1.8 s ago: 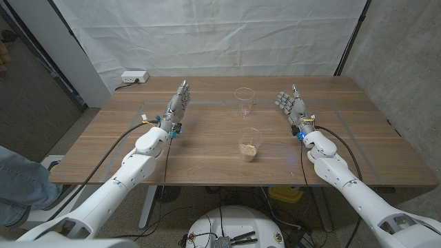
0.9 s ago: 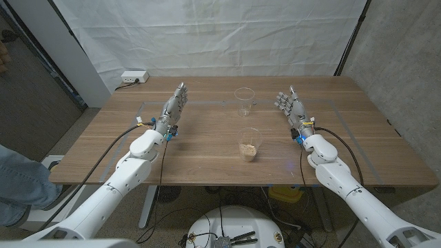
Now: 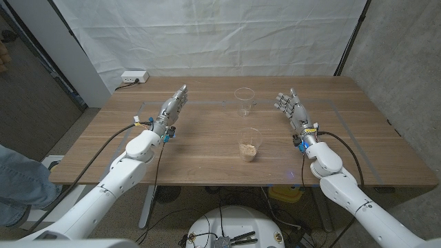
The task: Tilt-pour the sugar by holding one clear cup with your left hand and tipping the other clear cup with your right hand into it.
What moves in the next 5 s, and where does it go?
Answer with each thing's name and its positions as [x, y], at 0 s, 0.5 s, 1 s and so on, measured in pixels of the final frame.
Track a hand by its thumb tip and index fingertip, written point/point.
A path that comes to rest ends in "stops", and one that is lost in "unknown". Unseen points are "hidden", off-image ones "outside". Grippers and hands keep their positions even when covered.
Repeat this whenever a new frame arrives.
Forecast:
left robot hand: [185, 85]/[187, 90] [185, 86]/[186, 90] [185, 85]/[186, 89] [187, 83]/[188, 87] [190, 83]/[192, 86] [192, 82]/[193, 84] [193, 80]/[195, 83] stops
right robot hand: [291, 88]/[279, 94] [286, 90]/[277, 93] [284, 94]/[276, 96] [282, 99]/[274, 99] [280, 105]/[274, 105] [278, 112]/[273, 111] [272, 120]/[270, 117] [262, 129]/[267, 120] [253, 138]/[265, 123] [245, 147]/[263, 126] [244, 148]/[264, 127]

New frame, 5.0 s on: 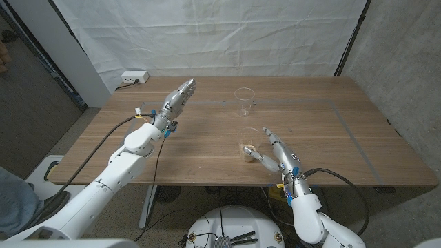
clear plastic cup: [249, 144] [249, 144] [249, 144] [249, 144] [249, 143] [247, 142] [246, 141] [247, 138] [248, 135] stops
light brown sugar: [249, 152] [249, 152] [249, 152] [249, 152] [249, 152] [247, 151] [246, 150] [247, 148] [247, 145] stops
left robot hand: [194, 79]/[195, 82] [194, 79]/[196, 82] [196, 79]/[197, 82] [196, 79]/[198, 82] [195, 80]/[197, 82] [195, 81]/[196, 83] [194, 82]/[195, 84] [195, 82]/[195, 82] [201, 83]/[198, 80] [209, 87]/[204, 80] [217, 92]/[210, 82]
right robot hand: [244, 148]/[264, 127] [244, 148]/[263, 129] [242, 150]/[260, 131] [241, 151]/[260, 133] [239, 148]/[260, 133] [237, 146]/[254, 133] [236, 143]/[251, 132] [236, 140]/[250, 129] [238, 137]/[251, 126] stops

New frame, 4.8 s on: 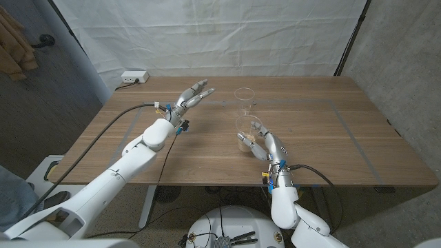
left robot hand: [214, 90]/[207, 80] [222, 96]/[215, 86] [226, 100]/[219, 88] [229, 101]/[221, 89] [231, 103]/[223, 90] [232, 103]/[224, 90] [233, 104]/[225, 90] [233, 104]/[225, 90] [233, 103]/[224, 90] [236, 103]/[227, 90] [241, 104]/[232, 91]

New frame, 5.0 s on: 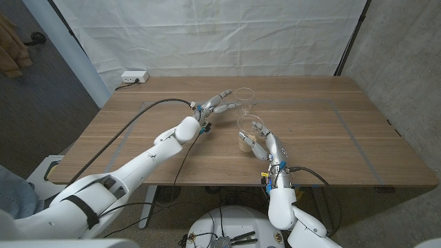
clear plastic cup: [249, 132] [250, 132] [251, 132] [252, 132] [253, 133] [254, 133] [255, 134] [256, 134] [255, 132] [254, 128] [256, 121]
light brown sugar: [247, 143] [248, 143] [249, 143] [250, 143] [250, 144] [251, 144] [252, 145] [252, 144] [252, 142] [252, 138] [255, 131]
left robot hand: [241, 104]/[232, 91] [244, 105]/[234, 92] [248, 106]/[237, 92] [249, 106]/[240, 93] [251, 106]/[242, 94] [252, 107]/[244, 94] [253, 106]/[245, 94] [254, 105]/[247, 94] [250, 104]/[243, 94] [245, 103]/[239, 93] [242, 106]/[236, 97]
right robot hand: [239, 132]/[252, 123] [240, 133]/[253, 123] [241, 133]/[254, 123] [242, 133]/[255, 123] [242, 133]/[256, 124] [243, 134]/[257, 124] [245, 133]/[258, 125] [245, 133]/[258, 125] [244, 132]/[258, 123] [243, 128]/[257, 119] [245, 121]/[259, 112]

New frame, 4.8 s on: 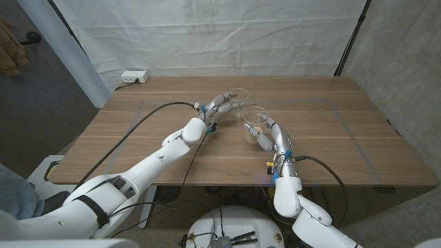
clear plastic cup: [255, 124] [258, 116] [258, 109] [258, 102] [256, 95] [252, 91] [249, 89] [247, 87] [245, 88] stops
clear plastic cup: [238, 102] [234, 107] [232, 109] [229, 110] [227, 111] stops
light brown sugar: [254, 134] [258, 126] [259, 118] [261, 111] [260, 104] [257, 99] [255, 95] [254, 93] [252, 94] stops
left robot hand: [243, 104]/[237, 95] [240, 109]/[234, 99] [237, 111]/[231, 101] [234, 113]/[228, 103] [232, 114]/[225, 103] stops
right robot hand: [244, 124]/[258, 115] [247, 116]/[261, 107] [246, 111]/[261, 100] [246, 106]/[261, 94] [243, 100]/[257, 87] [239, 97]/[253, 83] [237, 96]/[250, 80] [235, 95]/[248, 78] [233, 96]/[245, 78] [232, 99]/[244, 80] [232, 100]/[243, 81]

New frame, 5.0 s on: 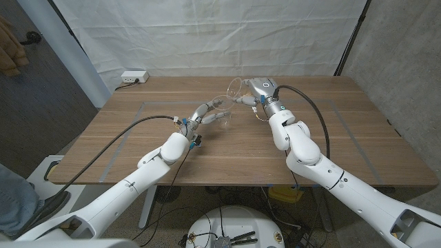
clear plastic cup: [243, 90] [241, 89] [239, 90] [238, 90] [236, 91] [234, 88] stops
light brown sugar: [250, 94] [248, 93] [246, 93] [244, 93] [242, 93] [239, 92] [236, 93] [233, 94] [233, 94] [231, 95] [225, 105]
right robot hand: [232, 100]/[243, 81] [232, 101]/[240, 81] [232, 102]/[238, 82] [230, 103]/[235, 83] [229, 104]/[233, 83] [227, 102]/[229, 81] [226, 101]/[227, 81] stops

